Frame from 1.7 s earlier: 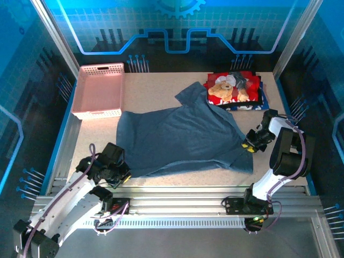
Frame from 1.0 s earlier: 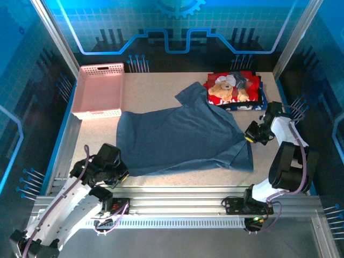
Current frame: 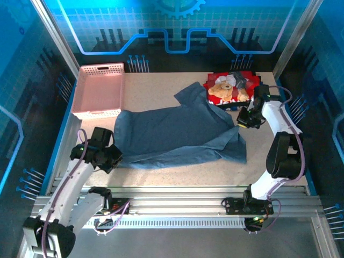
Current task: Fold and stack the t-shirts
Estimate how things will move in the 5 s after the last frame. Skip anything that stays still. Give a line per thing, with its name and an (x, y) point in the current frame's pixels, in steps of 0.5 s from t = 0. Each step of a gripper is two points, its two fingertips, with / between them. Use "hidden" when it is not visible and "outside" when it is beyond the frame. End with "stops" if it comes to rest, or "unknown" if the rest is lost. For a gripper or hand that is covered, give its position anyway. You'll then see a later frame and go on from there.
dark blue t-shirt: (181, 132) (181, 132) (181, 131) (181, 132) (180, 132) (181, 132) (181, 132) (181, 133) (183, 139) (183, 143) (182, 143)
robot's left gripper: (119, 160)/(119, 160) (119, 152)/(119, 152) (121, 150)/(121, 150) (117, 148)/(126, 141) (111, 159)/(122, 145) (118, 165)/(125, 154) (120, 164)/(122, 159) (121, 161)/(121, 161) (125, 170)/(126, 169) (119, 173)/(128, 160) (120, 142)/(135, 132)
robot's right gripper: (240, 124)/(240, 125) (240, 122)/(240, 122) (236, 121)/(236, 121) (229, 114)/(234, 116) (238, 126)/(249, 134) (236, 145)/(245, 153) (239, 153)/(241, 155) (248, 150)/(248, 150) (254, 157)/(255, 157) (246, 143)/(255, 149) (223, 152)/(233, 155)

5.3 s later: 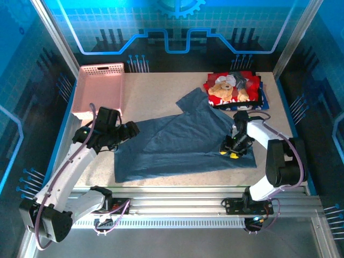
dark blue t-shirt: (182, 143) (182, 143) (182, 143) (182, 143) (184, 144) (187, 146) (186, 148) (185, 150) (179, 149) (175, 149) (175, 149)
robot's left gripper: (120, 140)/(135, 131) (118, 141)/(133, 132) (117, 147)/(133, 138) (116, 152)/(132, 142) (131, 150)/(141, 144) (133, 161)/(140, 156) (116, 171)/(123, 164) (113, 160)/(120, 152) (123, 155)/(129, 148) (111, 153)/(117, 145) (102, 137)/(110, 126)
robot's right gripper: (222, 153)/(230, 156) (224, 151)/(225, 151) (215, 139)/(216, 139) (207, 126)/(217, 129) (222, 139)/(226, 142) (232, 153)/(234, 155) (228, 156)/(233, 159) (215, 131)/(225, 136) (207, 115)/(219, 120) (197, 98)/(209, 102) (193, 92)/(201, 94)

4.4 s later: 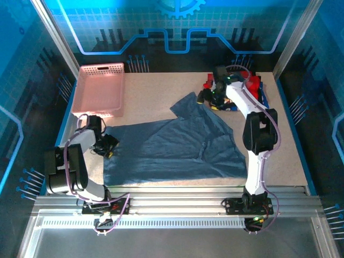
robot's left gripper: (111, 153)/(116, 146) (104, 141)/(112, 129) (102, 135)/(108, 125) (103, 135)/(109, 126) (104, 131)/(108, 123) (107, 127)/(107, 127) (105, 128)/(105, 128) (103, 123)/(103, 123) (102, 124)/(102, 124) stops
robot's right gripper: (200, 103)/(212, 107) (193, 91)/(202, 94) (191, 92)/(199, 94) (193, 91)/(195, 92) (193, 91)/(194, 91) (193, 90)/(194, 90) (194, 83)/(194, 83) (194, 81)/(195, 81) (201, 77)/(201, 77) (203, 80)/(203, 80) (213, 95)/(213, 95)

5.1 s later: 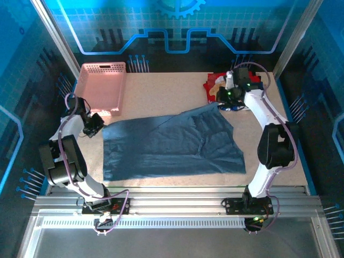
dark blue t-shirt: (175, 145) (176, 148) (176, 152) (176, 154) (176, 154) (176, 154) (176, 154) (176, 154) (176, 155) (175, 156) (174, 157)
robot's left gripper: (101, 127)/(101, 127) (99, 133)/(99, 133) (100, 141)/(100, 141) (101, 148)/(101, 148) (101, 149)/(101, 149) (98, 152)/(106, 143) (122, 131)/(134, 123) (132, 141)/(145, 135) (127, 141)/(141, 135) (118, 141)/(134, 137) (115, 146)/(133, 141)
robot's right gripper: (217, 98)/(217, 98) (229, 107)/(230, 107) (234, 121)/(234, 121) (235, 132)/(235, 132) (234, 141)/(234, 141) (231, 149)/(237, 154) (210, 122)/(217, 124) (195, 131)/(201, 130) (196, 140)/(202, 137) (198, 137)/(199, 136) (197, 157)/(199, 155)

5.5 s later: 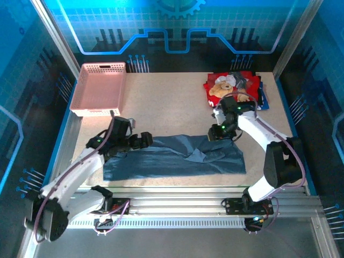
dark blue t-shirt: (174, 157) (174, 157) (172, 154) (171, 152) stops
robot's left gripper: (133, 143)/(150, 139) (151, 138)/(167, 134) (144, 141)/(159, 135) (143, 141)/(159, 136) (143, 143)/(158, 138) (143, 143)/(158, 138) (142, 143)/(158, 138) (143, 142)/(158, 137) (159, 120)/(174, 116) (171, 129)/(187, 126) (168, 139)/(183, 134)
robot's right gripper: (211, 139)/(219, 138) (215, 144)/(223, 144) (218, 123)/(218, 123) (205, 114)/(213, 115) (191, 131)/(198, 129) (195, 135)/(197, 133) (198, 145)/(202, 143) (201, 149)/(204, 147) (202, 156)/(205, 155) (210, 141)/(216, 141) (211, 128)/(218, 129)

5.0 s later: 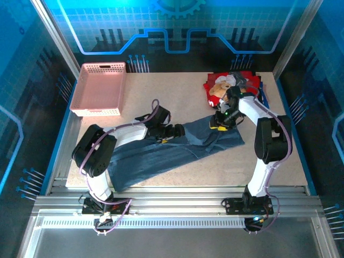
robot's left gripper: (168, 139)/(182, 135) (166, 142)/(180, 136) (165, 142)/(179, 137) (164, 142)/(178, 137) (164, 142)/(178, 138) (164, 142)/(178, 138) (164, 142)/(178, 138) (162, 134)/(178, 130) (132, 148)/(147, 139) (126, 149)/(140, 139) (119, 110)/(135, 100)
robot's right gripper: (211, 127)/(218, 129) (212, 126)/(217, 128) (214, 114)/(214, 114) (213, 117)/(221, 118) (216, 119)/(217, 119) (215, 106)/(216, 106) (209, 103)/(215, 104) (197, 104)/(206, 105) (193, 131)/(199, 133) (197, 130)/(206, 133) (194, 114)/(208, 116)

